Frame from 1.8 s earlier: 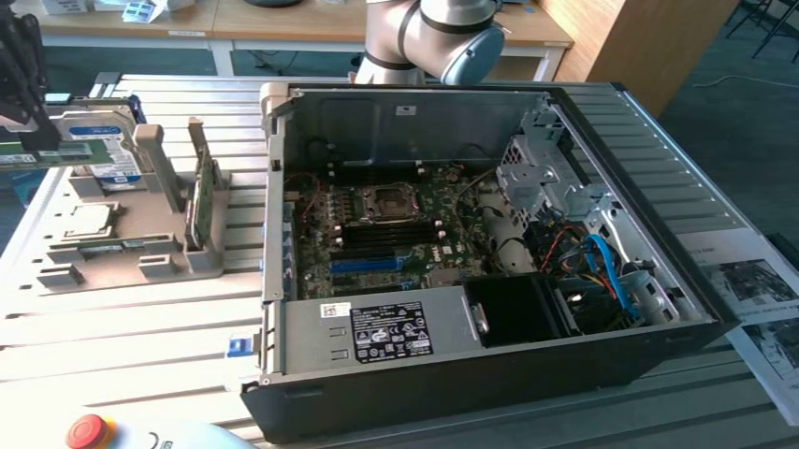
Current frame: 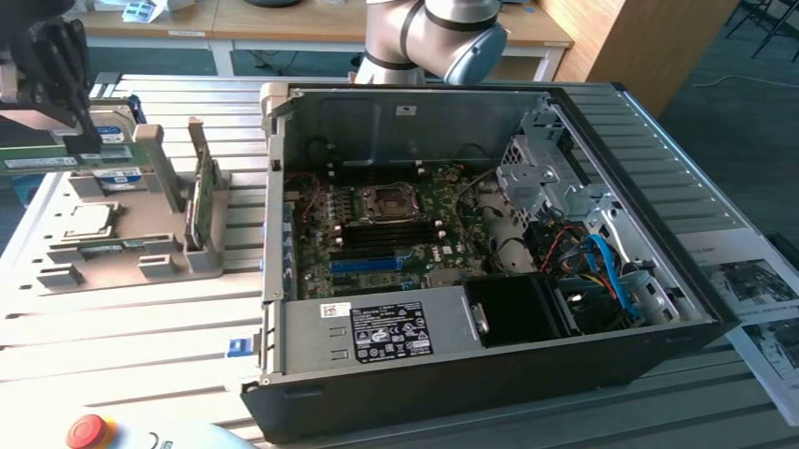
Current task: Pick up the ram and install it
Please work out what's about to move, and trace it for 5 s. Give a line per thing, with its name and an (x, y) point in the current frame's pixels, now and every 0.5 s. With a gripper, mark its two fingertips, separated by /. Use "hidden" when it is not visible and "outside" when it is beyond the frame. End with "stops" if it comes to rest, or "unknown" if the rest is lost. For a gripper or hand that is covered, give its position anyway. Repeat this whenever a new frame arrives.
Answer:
green RAM stick: (61, 157) (76, 158) (91, 159) (106, 160) (108, 159) (106, 157) (102, 152) (100, 147) (105, 147) (111, 147) (117, 147)
gripper: (90, 151)/(90, 153) (106, 152)/(105, 154) (122, 153)/(121, 155) (135, 154)/(135, 155) (136, 154)/(135, 155) (134, 151)/(134, 152) (131, 145)/(131, 147) (128, 140)/(128, 142) (128, 140)/(128, 141) (133, 140)/(132, 142) (143, 141)/(143, 143)

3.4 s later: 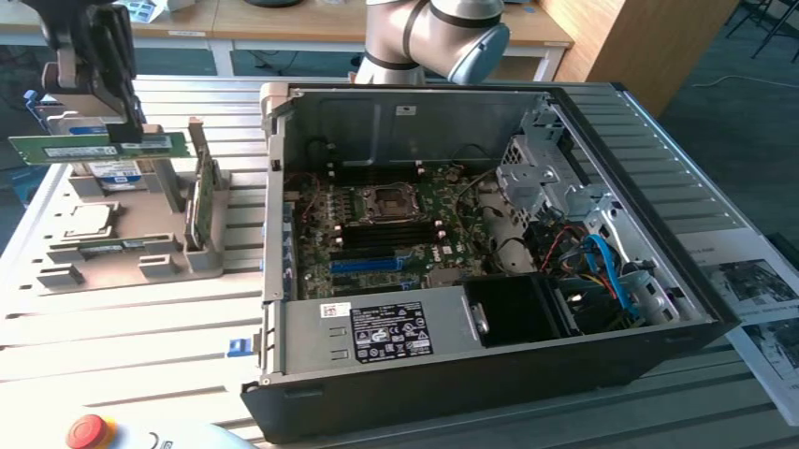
green RAM stick: (99, 147) (104, 147) (110, 147) (116, 147) (121, 147) (128, 147) (133, 147) (136, 147) (138, 147) (148, 147) (159, 147)
gripper: (129, 141)/(128, 142) (128, 140)/(128, 141) (131, 140)/(130, 141) (141, 141)/(140, 142) (150, 141)/(150, 143) (157, 141)/(157, 143) (162, 141)/(162, 143) (167, 142)/(166, 144) (168, 142)/(167, 144) (171, 142)/(170, 144) (183, 142)/(183, 143)

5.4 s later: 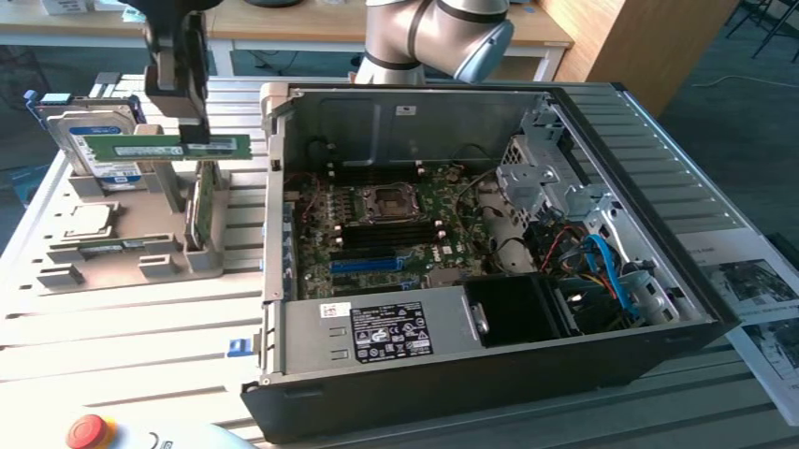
green RAM stick: (169, 147) (191, 147) (213, 147) (235, 147) (257, 147) (282, 147) (308, 147) (332, 147) (354, 147) (376, 147) (386, 147)
gripper: (196, 142)/(196, 143) (214, 141)/(214, 143) (234, 141)/(234, 142) (255, 141)/(255, 142) (276, 141)/(276, 142) (298, 141)/(298, 142) (331, 141)/(331, 142) (356, 141)/(356, 142) (378, 141)/(378, 143) (399, 141)/(399, 143) (415, 141)/(416, 142)

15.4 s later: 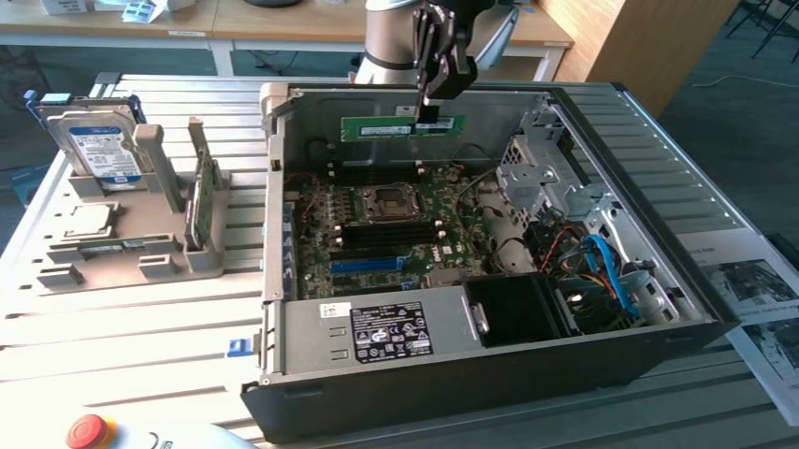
green RAM stick: (402, 128) (402, 132) (401, 138) (401, 140) (400, 142) (400, 143) (399, 145) (399, 150) (398, 155) (397, 161) (396, 167)
gripper: (422, 120)/(423, 122) (421, 125)/(422, 126) (420, 130)/(421, 132) (419, 134)/(420, 136) (419, 135)/(420, 136) (419, 135)/(420, 136) (419, 136)/(420, 137) (418, 140)/(419, 141) (417, 147)/(417, 148) (416, 153)/(416, 154) (415, 159)/(415, 160)

